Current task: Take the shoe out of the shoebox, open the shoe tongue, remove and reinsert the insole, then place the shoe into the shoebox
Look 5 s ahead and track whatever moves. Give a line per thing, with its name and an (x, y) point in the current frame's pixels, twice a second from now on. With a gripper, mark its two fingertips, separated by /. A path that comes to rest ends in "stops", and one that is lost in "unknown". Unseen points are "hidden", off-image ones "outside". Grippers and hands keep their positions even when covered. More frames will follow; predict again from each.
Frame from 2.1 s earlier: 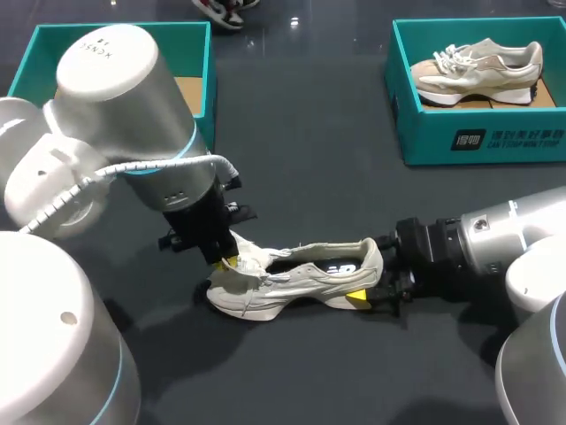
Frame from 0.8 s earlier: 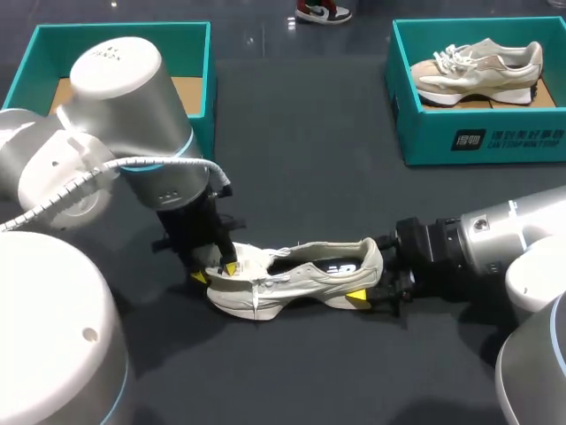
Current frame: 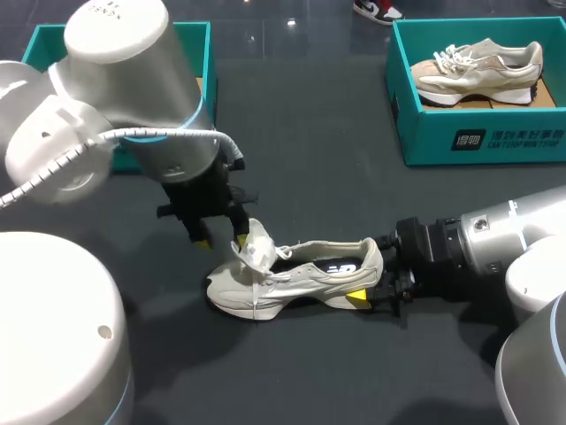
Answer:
robot's left gripper: (215, 244)/(241, 240) (237, 209)/(262, 210) (290, 195)/(290, 195) (309, 213)/(309, 213) (318, 233)/(318, 233) (324, 245)/(324, 245) (333, 258)/(333, 258) (331, 264)/(331, 264) (323, 279)/(323, 279) (315, 287)/(315, 288) (311, 280)/(312, 296)

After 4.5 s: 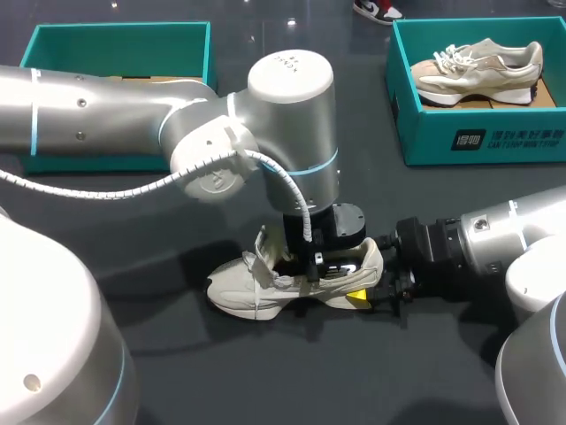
blue and black insole: (295, 276) (295, 276) (295, 276) (295, 276) (298, 271) (300, 265) (307, 258) (314, 256) (316, 257) (316, 255) (320, 248)
robot's left gripper: (315, 287)/(315, 288) (311, 280)/(312, 296) (308, 278)/(310, 292) (306, 278)/(307, 280) (299, 277)/(299, 278) (305, 264)/(305, 265) (323, 249)/(323, 250) (332, 240)/(336, 255) (332, 236)/(340, 262) (335, 243)/(342, 264) (344, 241)/(345, 243)

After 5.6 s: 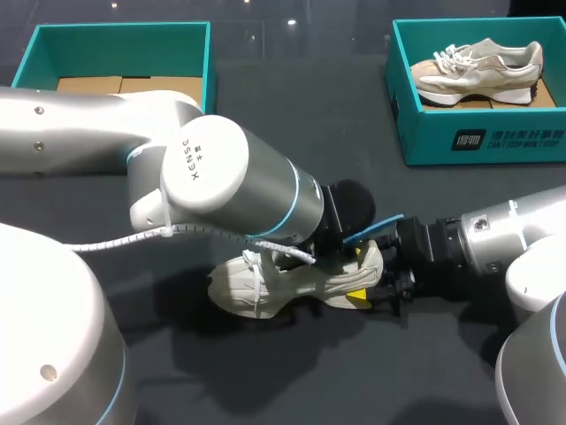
blue and black insole: (326, 249) (326, 249) (330, 244) (351, 228) (369, 203) (365, 185) (354, 165) (345, 154) (337, 149) (330, 141) (318, 136)
robot's left gripper: (349, 232)/(355, 251) (347, 238)/(353, 258) (351, 245)/(352, 247) (371, 229)/(372, 232) (397, 205)/(397, 207) (389, 193)/(389, 195) (386, 155)/(387, 157) (362, 160)/(362, 162) (358, 144)/(358, 146) (351, 131)/(351, 132) (340, 130)/(340, 132)

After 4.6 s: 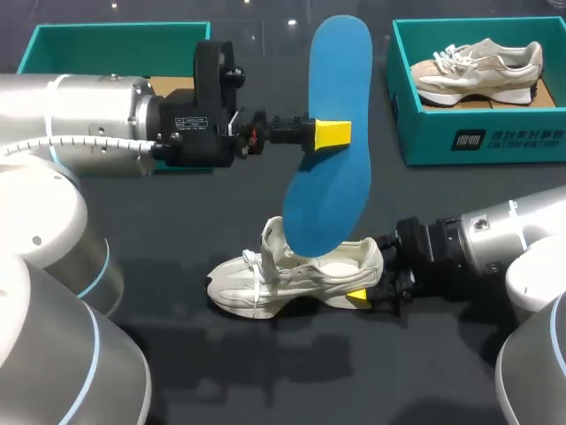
blue and black insole: (329, 140) (316, 135) (313, 132) (311, 129) stops
robot's left gripper: (351, 130)/(351, 131) (337, 127)/(337, 128) (332, 118)/(332, 119) stops
robot's right gripper: (349, 296)/(347, 261) (349, 296)/(347, 261) (349, 296)/(347, 261) (349, 298)/(348, 258) (371, 300)/(367, 259) (393, 292)/(387, 250) (382, 300)/(381, 256) (380, 290)/(383, 246) (371, 284)/(374, 236) (361, 276)/(362, 230) (353, 263)/(352, 218)

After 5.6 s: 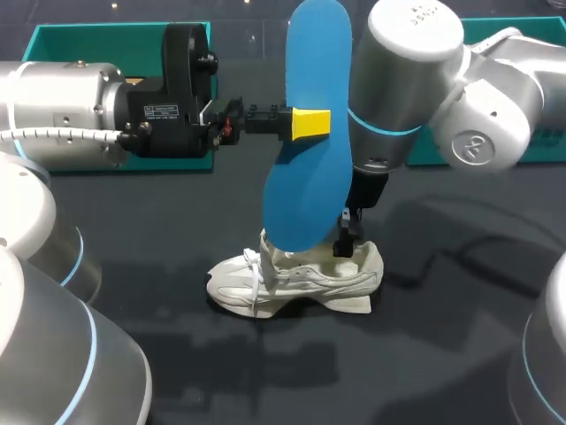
beige sneaker: (296, 278) (296, 278) (296, 278) (297, 276) (304, 268) (310, 259) (313, 258) (318, 259) (315, 262) (311, 264) (311, 266)
robot's right gripper: (335, 258)/(333, 216) (325, 267)/(322, 227) (314, 271)/(312, 233) (310, 269)/(310, 254) (312, 265)/(312, 263) (327, 245)/(328, 244) (332, 243)/(332, 242) (337, 249)/(339, 248) (331, 258)/(332, 258) (326, 261)/(328, 261) (328, 268)/(330, 268)

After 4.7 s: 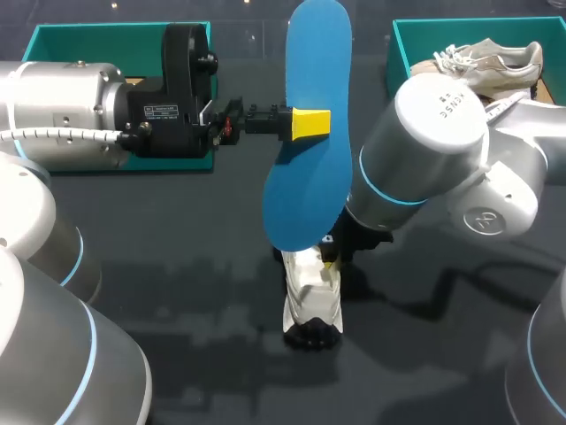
blue and black insole: (310, 127) (310, 127) (310, 127) (310, 127) (310, 127) (310, 127) (310, 127) (309, 120) (311, 106) (315, 105) (311, 115)
robot's right gripper: (326, 263)/(327, 263) (330, 271)/(331, 271) (327, 274)/(332, 274) (318, 248)/(355, 256) (341, 227)/(379, 241) (369, 201)/(393, 228) (365, 170)/(379, 208) (367, 159)/(376, 200) (367, 142)/(370, 188) (372, 129)/(370, 177) (367, 113)/(364, 160)

